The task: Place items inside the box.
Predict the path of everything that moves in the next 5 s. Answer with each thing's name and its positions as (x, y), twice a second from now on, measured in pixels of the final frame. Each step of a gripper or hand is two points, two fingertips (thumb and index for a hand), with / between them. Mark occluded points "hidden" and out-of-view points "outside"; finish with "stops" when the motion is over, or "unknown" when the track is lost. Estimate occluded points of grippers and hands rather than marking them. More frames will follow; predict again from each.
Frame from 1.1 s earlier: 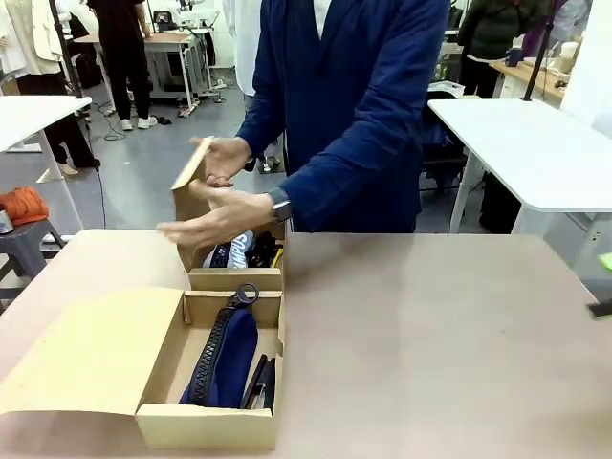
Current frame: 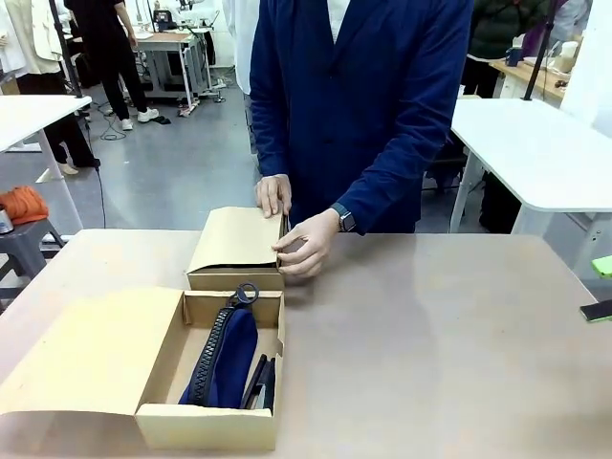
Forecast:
large cardboard box with lid: (161, 365) (161, 365) (161, 365) (161, 365) (161, 365) (161, 363) (161, 357) (168, 352) (207, 353) (223, 356) (224, 360)
hand on the left: (286, 212)/(274, 213) (288, 208)/(281, 211) (290, 204)/(287, 209) outside outside outside outside outside (305, 235)/(296, 244) (307, 235)/(298, 244) (311, 235)/(302, 244)
hand on the right: (273, 248)/(278, 256) (297, 230)/(303, 240) (322, 213)/(327, 223) (389, 233)/(396, 242) (401, 237)/(407, 246) (401, 237)/(407, 247) (398, 237)/(405, 246) (399, 236)/(406, 246) (414, 235)/(421, 245) (421, 235)/(428, 245) (424, 235)/(431, 245)
robot's left gripper: outside outside (27, 273)/(29, 258) (27, 276)/(27, 254) outside/(12, 281) (4, 365)/(28, 324) (45, 358)/(74, 321) (43, 326)/(80, 281) (151, 296)/(174, 252) (245, 351)/(260, 306) (250, 341)/(261, 297)

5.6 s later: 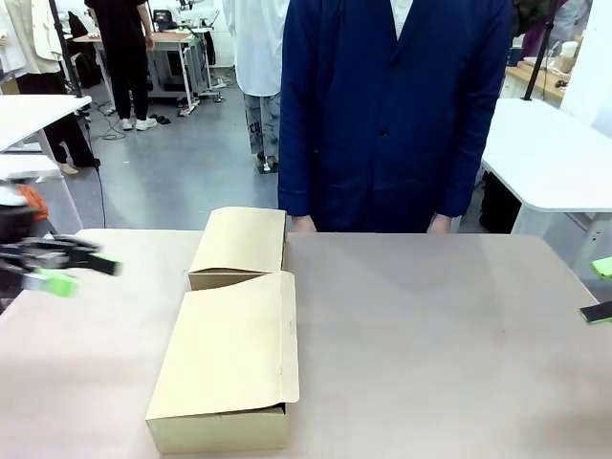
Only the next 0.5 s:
robot's left gripper: (68, 291)/(111, 269) outside/(0, 297)

